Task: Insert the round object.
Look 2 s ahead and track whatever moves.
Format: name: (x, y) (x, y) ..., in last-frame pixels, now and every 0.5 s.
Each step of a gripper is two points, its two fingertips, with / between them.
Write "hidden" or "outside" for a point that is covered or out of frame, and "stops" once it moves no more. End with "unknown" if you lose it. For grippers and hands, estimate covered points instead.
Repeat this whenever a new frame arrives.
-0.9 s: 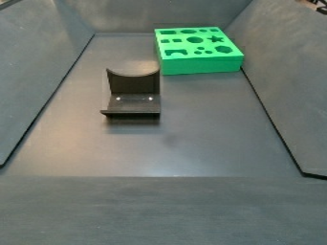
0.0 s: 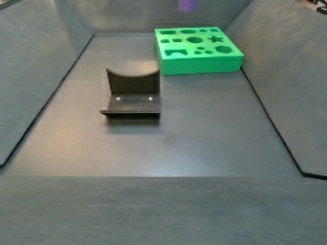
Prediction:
purple cylinder peg: (188, 3) (192, 12) (194, 18) (196, 22) (197, 26)
robot gripper: outside (183, 16)/(203, 17) (185, 20)/(204, 21) (186, 25)/(205, 26) (188, 30)/(207, 31)

